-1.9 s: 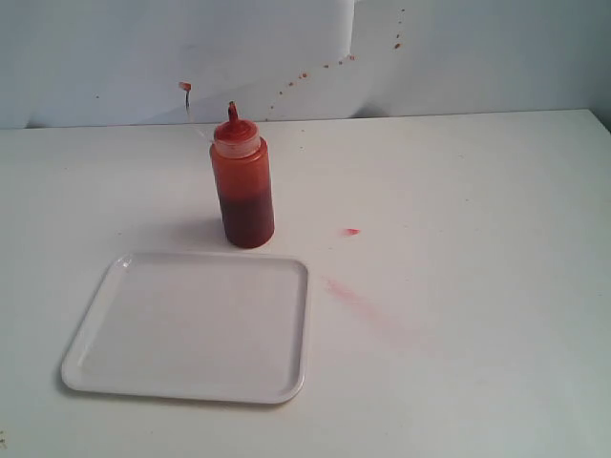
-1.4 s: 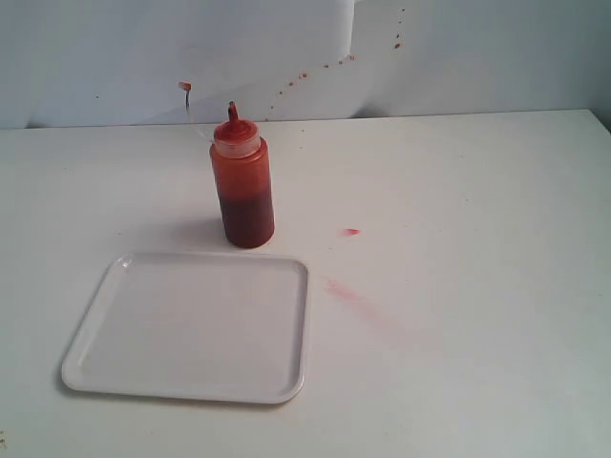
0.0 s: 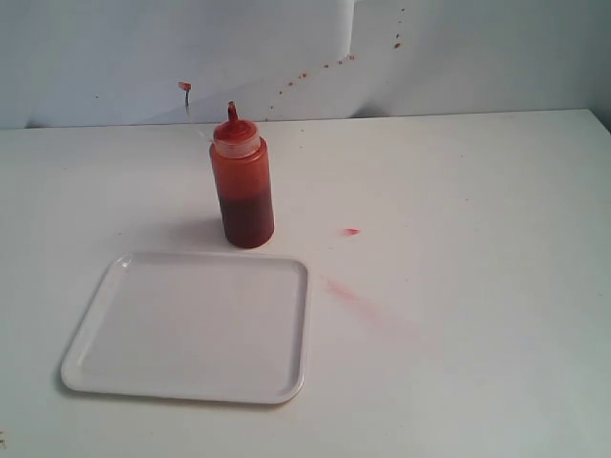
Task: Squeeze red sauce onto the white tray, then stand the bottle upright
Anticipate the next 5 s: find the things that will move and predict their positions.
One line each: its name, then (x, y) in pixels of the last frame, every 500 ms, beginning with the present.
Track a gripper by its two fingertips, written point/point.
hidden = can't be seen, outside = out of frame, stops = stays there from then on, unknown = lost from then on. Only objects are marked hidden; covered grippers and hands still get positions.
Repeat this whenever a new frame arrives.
red sauce squeeze bottle: (243, 186) (243, 186) (243, 186) (243, 186) (243, 186) (243, 186) (243, 186) (243, 185) (244, 183) (245, 181) (240, 170)
robot's left gripper: outside outside (142, 187)/(142, 187) (166, 203)/(166, 203) (157, 205)/(181, 231) (148, 197)/(193, 246) (203, 194)/(238, 236) (253, 192)/(286, 239) (245, 196)/(281, 233) (249, 201)/(275, 228) (251, 200)/(273, 231)

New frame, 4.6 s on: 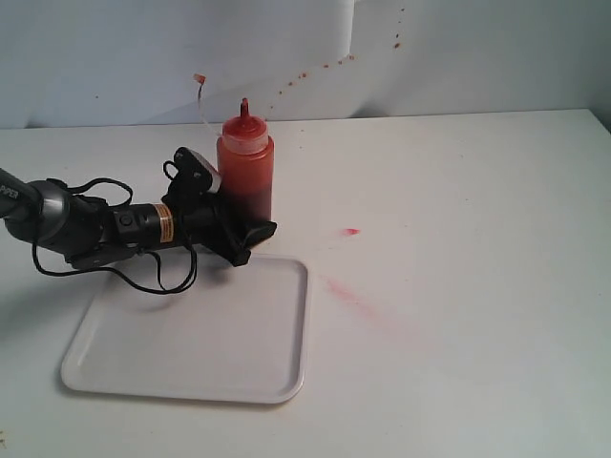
red sauce squeeze bottle: (245, 180) (238, 168) (175, 147) (103, 164) (52, 142) (9, 79) (11, 80) (25, 95) (59, 137) (95, 166) (105, 171)
robot's left gripper: (249, 201)/(275, 228) (250, 194)/(272, 225) (207, 176)/(224, 204) (143, 174)/(175, 204) (56, 166)/(110, 193) (2, 70)/(67, 127) outside/(14, 132) outside outside (45, 63)/(13, 127) (58, 63)/(18, 121)
robot's right gripper: outside outside outside outside outside outside outside outside (257, 75)/(283, 68) (151, 183)/(178, 120) (121, 211)/(148, 146)

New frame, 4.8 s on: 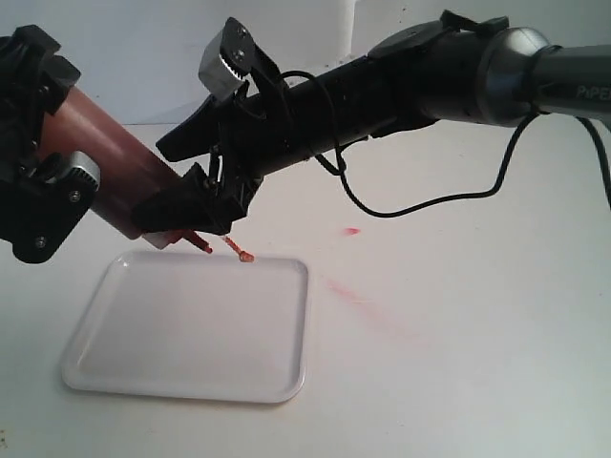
robot's left gripper: (69, 66)/(31, 126) (59, 64)/(17, 121) stops
robot's right gripper: (134, 220)/(159, 153) (80, 225)/(121, 152) (78, 201)/(111, 157) (79, 202)/(111, 159) (76, 200)/(110, 157) (62, 208)/(116, 145) (65, 190)/(103, 153) (66, 189)/(103, 154) (51, 206)/(109, 145) stops

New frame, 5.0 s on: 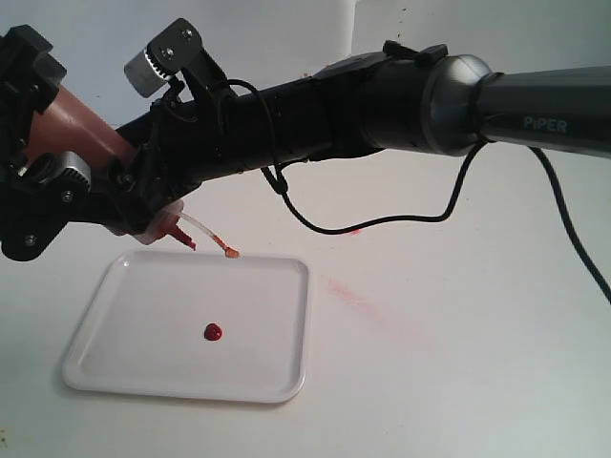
red sauce squeeze bottle: (97, 168) (97, 168) (98, 167) (98, 167) (97, 168) (97, 170) (97, 176) (97, 178) (83, 164) (75, 155) (74, 154)
robot's left gripper: (56, 64)/(15, 122) (56, 64)/(15, 122) (55, 64)/(14, 122) (48, 65)/(9, 124) (44, 70)/(7, 132) (43, 75)/(8, 139) (35, 88)/(7, 156) (32, 96)/(8, 167) outside outside outside
robot's right gripper: (50, 208)/(107, 146) (55, 190)/(110, 136) (71, 130)/(127, 79) (133, 52)/(185, 11) (178, 7)/outside (180, 6)/outside (185, 14)/outside (261, 23)/outside (276, 30)/outside (296, 153)/(325, 111) (150, 257)/(189, 227)

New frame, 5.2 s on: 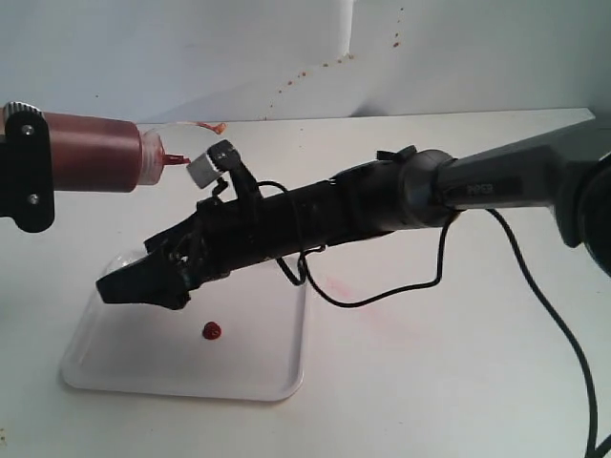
red sauce squeeze bottle: (74, 154) (72, 139) (65, 141) (64, 133) (30, 74) (15, 32) (19, 52) (46, 73) (50, 81) (50, 65) (69, 100)
robot's left gripper: outside outside outside/(3, 184) outside outside outside outside outside/(41, 163) outside/(63, 148) outside/(68, 123) (39, 107)/(104, 156)
robot's right gripper: (103, 292)/(147, 252) (54, 236)/(106, 190) (38, 233)/(86, 182) (80, 304)/(110, 238) (59, 254)/(103, 198) (50, 117)/(90, 101) outside/(43, 28) (16, 27)/(61, 18) outside outside outside/(28, 46)

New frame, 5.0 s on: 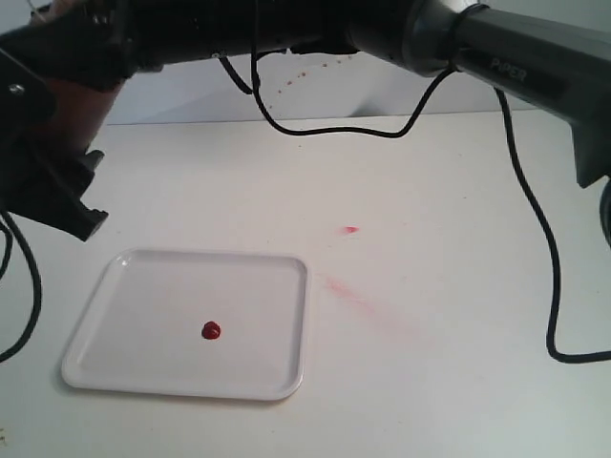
red sauce squeeze bottle: (69, 100) (115, 137) (154, 138) (172, 122) (169, 111) (157, 105) (142, 90) (144, 82) (156, 83) (155, 81) (149, 86)
robot's left gripper: (39, 107)/(104, 156) (92, 158)/(145, 203) (127, 139)/(173, 185) (139, 132)/(183, 177) (130, 121)/(176, 166) (122, 116)/(172, 151) (117, 107)/(168, 142) (119, 94)/(173, 128) (150, 100)/(200, 133) (145, 98)/(196, 131) (112, 72)/(191, 128)
robot's right gripper: outside/(28, 46) (87, 166)/(106, 120) (142, 154)/(157, 106) (155, 146)/(169, 99) (143, 125)/(159, 77) (136, 68)/(166, 14) outside (177, 86)/(194, 52) (133, 91)/(153, 48) (123, 89)/(145, 50) (126, 99)/(147, 59)

